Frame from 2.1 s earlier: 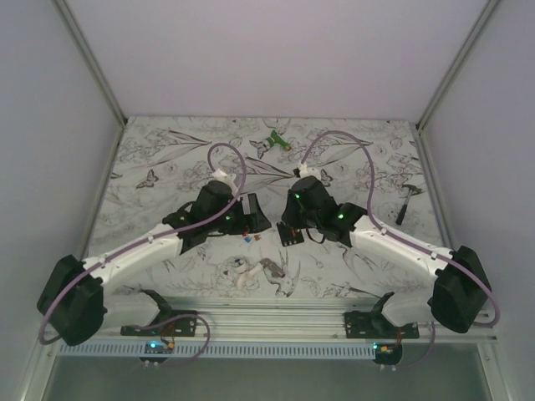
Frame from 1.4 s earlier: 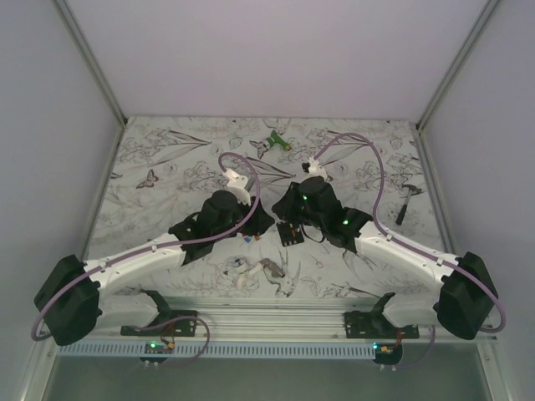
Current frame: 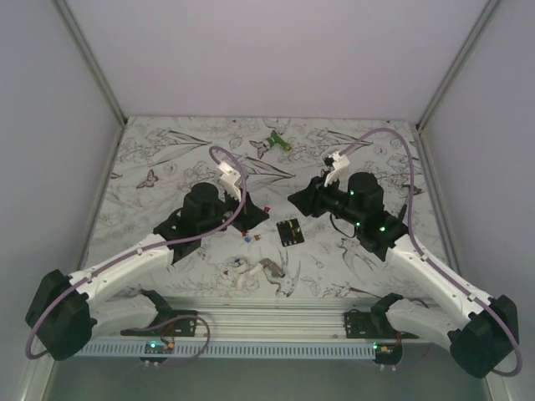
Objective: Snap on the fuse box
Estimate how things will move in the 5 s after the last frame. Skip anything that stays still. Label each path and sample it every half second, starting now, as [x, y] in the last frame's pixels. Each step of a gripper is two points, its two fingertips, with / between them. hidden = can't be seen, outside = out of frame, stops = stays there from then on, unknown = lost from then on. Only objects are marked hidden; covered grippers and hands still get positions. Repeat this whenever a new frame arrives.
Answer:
small red fuse: [267, 209] [277, 222] [278, 225] [281, 219] [283, 214] hidden hidden hidden hidden hidden hidden
left gripper: [269, 216]/[265, 211] [278, 230]/[277, 224] [280, 233]/[278, 227] [276, 228]/[262, 206] [266, 222]/[250, 192] [255, 223]/[244, 192] [247, 223]/[239, 191] [246, 222]/[237, 190] stops
right gripper: [288, 198]/[315, 177] [283, 212]/[283, 223] [279, 223]/[281, 228] [280, 217]/[283, 220] [284, 216]/[287, 218] [288, 228]/[292, 228] [292, 234]/[297, 233] stops

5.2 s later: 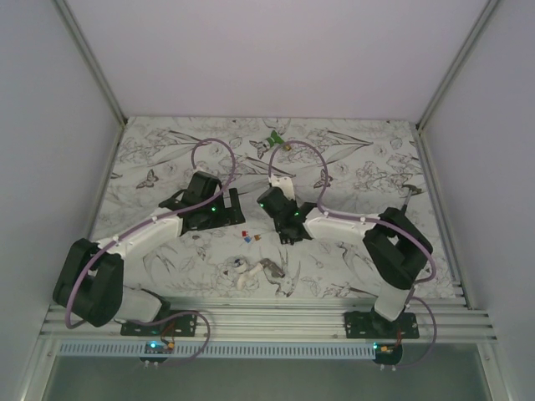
black fuse box: [291, 231] [292, 233] [292, 232] [292, 232] [293, 233] [295, 237] [298, 240] [298, 240] [299, 239] stops

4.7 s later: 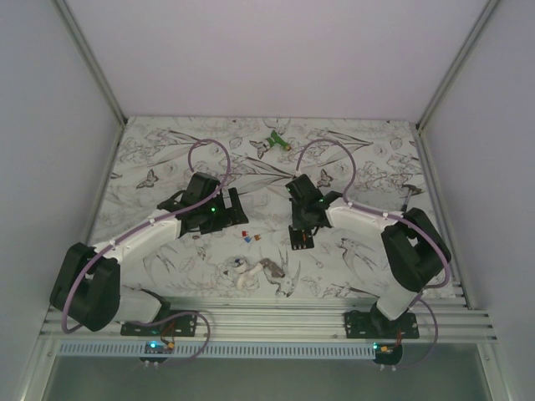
left gripper: [248, 221]/[234, 188] [248, 221]/[233, 187] [247, 219]/[233, 186] [247, 219]/[232, 185] [247, 219]/[232, 185] [247, 219]/[232, 185] [243, 219]/[229, 186] [239, 219]/[224, 186] [233, 219]/[216, 187] [225, 220]/[205, 189] [217, 221]/[195, 191]
right gripper: [301, 231]/[306, 231] [300, 232]/[305, 231] [297, 228]/[303, 226] [297, 227]/[302, 225] [297, 227]/[302, 226] [297, 227]/[302, 226] [287, 230]/[294, 228] [275, 235]/[284, 230] [267, 236]/[277, 232] [264, 234]/[273, 233] [260, 232]/[268, 235]

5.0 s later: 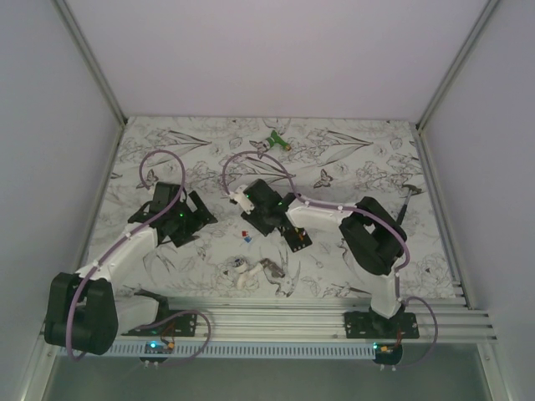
left gripper: [217, 221]/[194, 191] [218, 222]/[194, 192] [219, 222]/[195, 192] [220, 222]/[196, 192] [220, 222]/[196, 192] [221, 223]/[196, 193] [221, 223]/[197, 193] [222, 223]/[198, 193] [227, 224]/[204, 193] [234, 222]/[213, 190] [232, 219]/[210, 189]
right gripper: [260, 232]/[267, 235] [266, 236]/[274, 234] [268, 238]/[277, 233] [269, 236]/[277, 231] [271, 234]/[278, 229] [270, 233]/[278, 228] [270, 233]/[278, 228] [271, 235]/[277, 231] [271, 233]/[276, 231] stops

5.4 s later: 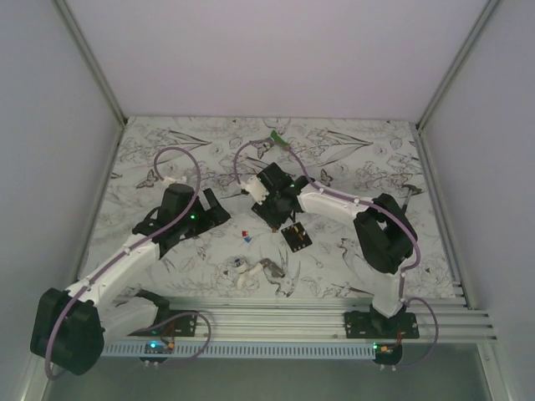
small orange fuse: [274, 230] hidden hidden hidden [283, 216] hidden hidden [293, 209] hidden hidden hidden
right gripper: [273, 229]/[278, 227] [273, 231]/[278, 230] [274, 231]/[279, 229] [278, 221]/[283, 220] [281, 215]/[286, 214] [283, 218]/[288, 216] [285, 217]/[290, 214] [291, 208]/[296, 206] [292, 211]/[297, 210] stops

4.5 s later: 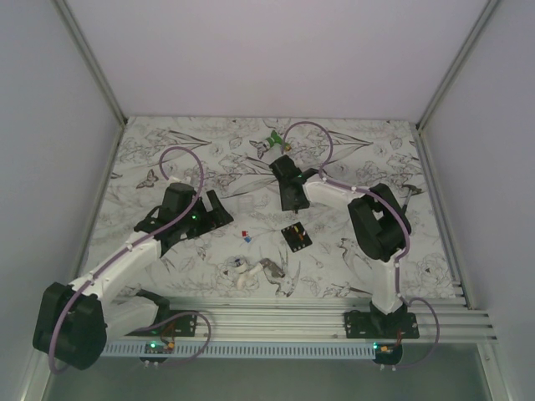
small orange fuse: hidden hidden hidden [297, 213] hidden [278, 196] [276, 197] [274, 198] hidden hidden [283, 219]
left gripper: [233, 219]/[212, 190] [234, 220]/[214, 190] [235, 221]/[215, 191] [246, 220]/[225, 190] [268, 210]/[249, 182] [279, 204]/[263, 185] [278, 204]/[266, 190] [276, 204]/[269, 195] [279, 212]/[276, 206] [283, 221]/[281, 216] [283, 223]/[281, 218]
right gripper: [290, 210]/[295, 209] [292, 211]/[297, 210] [294, 212]/[299, 211] [294, 211]/[299, 211] [284, 196]/[288, 200] [276, 192]/[279, 196] [274, 193]/[279, 198] [272, 193]/[278, 200] [279, 196]/[286, 192] [283, 205]/[281, 214] [283, 210]/[282, 216]

